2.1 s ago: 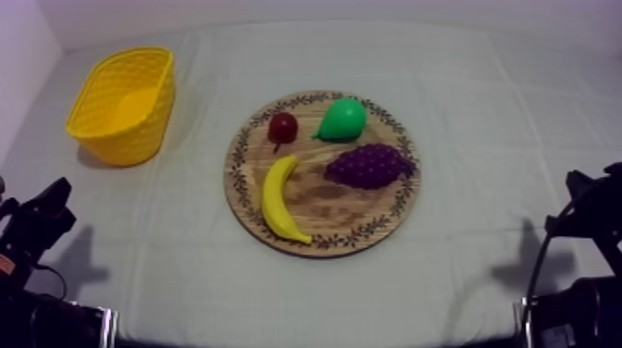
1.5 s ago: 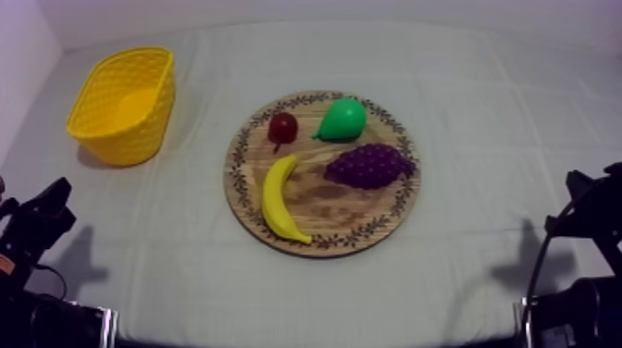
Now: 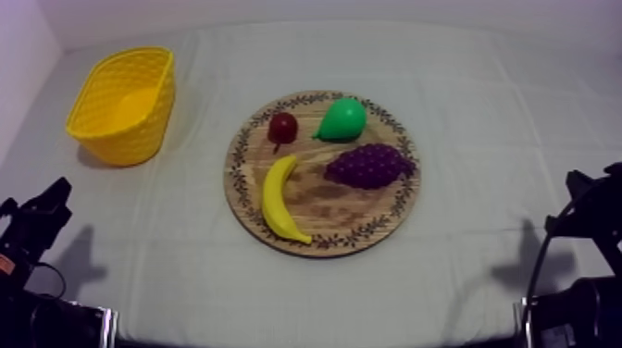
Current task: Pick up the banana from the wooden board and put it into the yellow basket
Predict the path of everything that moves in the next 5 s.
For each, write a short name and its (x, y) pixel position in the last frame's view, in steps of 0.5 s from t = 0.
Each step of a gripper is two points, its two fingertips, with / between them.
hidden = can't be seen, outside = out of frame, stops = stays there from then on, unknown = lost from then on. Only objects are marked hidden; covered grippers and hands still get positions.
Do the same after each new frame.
robot's left gripper: (68, 184)/(68, 184) (68, 184)/(68, 184) (46, 135)/(46, 135) (69, 50)/(69, 50) (164, 34)/(164, 33) (227, 106)/(228, 106) (211, 155)/(235, 155) (192, 170)/(258, 166) (212, 177)/(262, 175) (237, 187)/(283, 190) (250, 198)/(296, 202)

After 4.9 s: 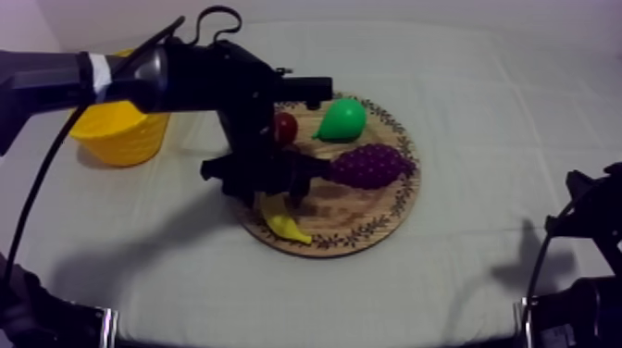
yellow banana: (278, 202) (278, 202) (276, 202) (236, 111) (142, 42) (121, 77) (130, 99) stops
robot's left gripper: (250, 197)/(297, 202) (253, 198)/(291, 207) (258, 195)/(284, 204) (223, 113)/(252, 119) (130, 49)/(156, 48) (111, 86)/(134, 82) (117, 107)/(142, 100) (130, 104)/(140, 102) (131, 111)/(132, 111) (79, 157)/(79, 157) (61, 182)/(63, 181)

